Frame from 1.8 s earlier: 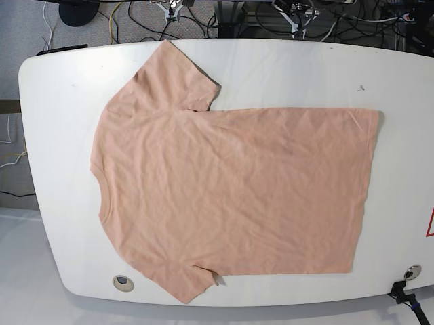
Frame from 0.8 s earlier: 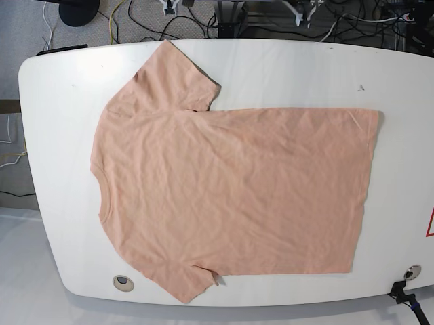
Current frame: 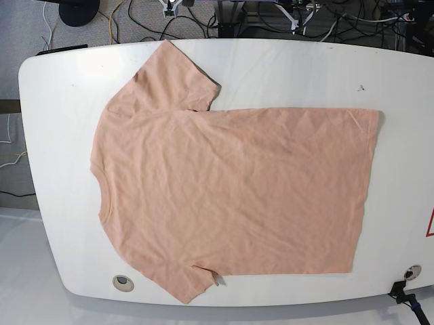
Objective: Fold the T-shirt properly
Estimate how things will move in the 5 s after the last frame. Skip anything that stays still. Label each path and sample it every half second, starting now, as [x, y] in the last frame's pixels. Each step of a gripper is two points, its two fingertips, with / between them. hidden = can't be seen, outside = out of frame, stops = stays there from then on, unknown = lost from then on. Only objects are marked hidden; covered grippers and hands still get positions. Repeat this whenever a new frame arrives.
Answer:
robot's left gripper: [290, 10]/[290, 10] [291, 11]/[291, 11] [292, 13]/[292, 13] [296, 6]/[295, 6] outside outside outside outside [330, 22]/[329, 22] [336, 56]/[336, 56] [345, 77]/[327, 66]
robot's right gripper: outside outside outside outside outside outside outside outside [121, 14]/[118, 15] [112, 64]/[110, 64] [120, 92]/[101, 95]

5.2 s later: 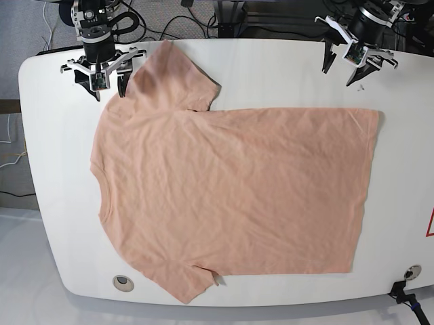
robot's left gripper: [346, 84]/[327, 73] [354, 110]/[337, 99] [356, 113]/[341, 102] [358, 121]/[343, 110] [361, 119]/[345, 109] [370, 114]/[355, 105] [433, 118]/[419, 117] [420, 122]/[406, 122] [409, 127]/[394, 126] [397, 133]/[383, 130] [389, 131]/[376, 129]
robot's right gripper: [121, 98]/[101, 101] [132, 99]/[112, 102] [149, 100]/[129, 105] [149, 98]/[130, 102] [164, 92]/[156, 94] [154, 93]/[153, 93] [156, 87]/[156, 87] [155, 87]/[155, 87] [155, 87]/[155, 87] [154, 90]/[154, 90] [152, 93]/[152, 93]

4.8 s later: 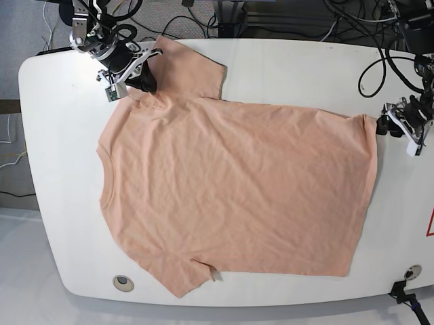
robot's left gripper: [391, 134]/[377, 131] [389, 131]/[376, 129] [402, 136]/[387, 132] [410, 131]/[396, 128] [402, 128]/[388, 126] [403, 133]/[382, 130] [399, 125]/[379, 125] [391, 130]/[371, 128] [392, 140]/[370, 136] [389, 132]/[368, 130] [377, 134]/[356, 131]

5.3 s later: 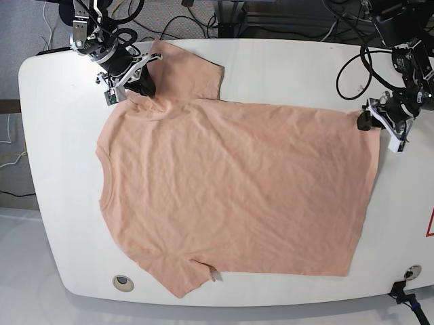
peach T-shirt: [227, 179] [230, 172] [233, 165] [234, 161] [233, 180] [229, 191] stops
robot's left gripper: [372, 132]/[359, 130] [366, 124]/[366, 124] [362, 100]/[361, 100] [363, 108]/[363, 107] [373, 147]/[373, 146] [366, 172]/[365, 172] [350, 186]/[349, 186] [382, 190]/[355, 184] [403, 184]/[373, 172] [391, 174]/[362, 160] [401, 172]/[370, 161]
robot's right gripper: [152, 95]/[152, 95] [152, 94]/[152, 94] [154, 80]/[154, 80] [152, 80]/[151, 80] [127, 127]/[127, 127] [119, 170]/[119, 170] [122, 183]/[122, 183] [133, 192]/[105, 197] [121, 161]/[90, 171] [101, 145]/[74, 149] [103, 142]/[83, 145]

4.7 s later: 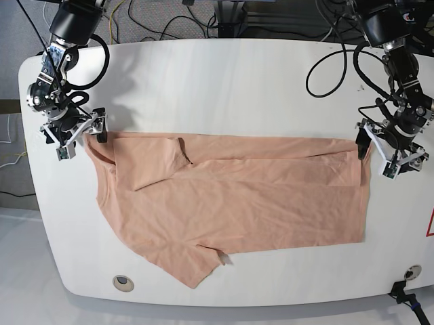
peach T-shirt: [228, 194] [228, 194] [227, 193] [227, 193] [227, 193] [227, 194] [235, 177] [231, 138] [232, 130] [233, 124] [234, 123]
robot's left gripper: [392, 174]/[362, 161] [401, 171]/[371, 160] [403, 164]/[373, 154] [387, 150]/[359, 143] [375, 156]/[347, 149] [364, 155]/[355, 153] [363, 132]/[362, 132] [359, 90]/[358, 90] [381, 84]/[380, 84] [388, 93]/[373, 86] [402, 114]/[383, 105]
robot's right gripper: [103, 144]/[76, 147] [104, 144]/[85, 145] [96, 144]/[94, 144] [96, 144]/[94, 144] [96, 144]/[94, 144] [96, 144]/[94, 144] [101, 127]/[99, 127] [105, 78]/[103, 79] [98, 64]/[96, 65] [103, 64]/[94, 66] [110, 77]/[83, 86]

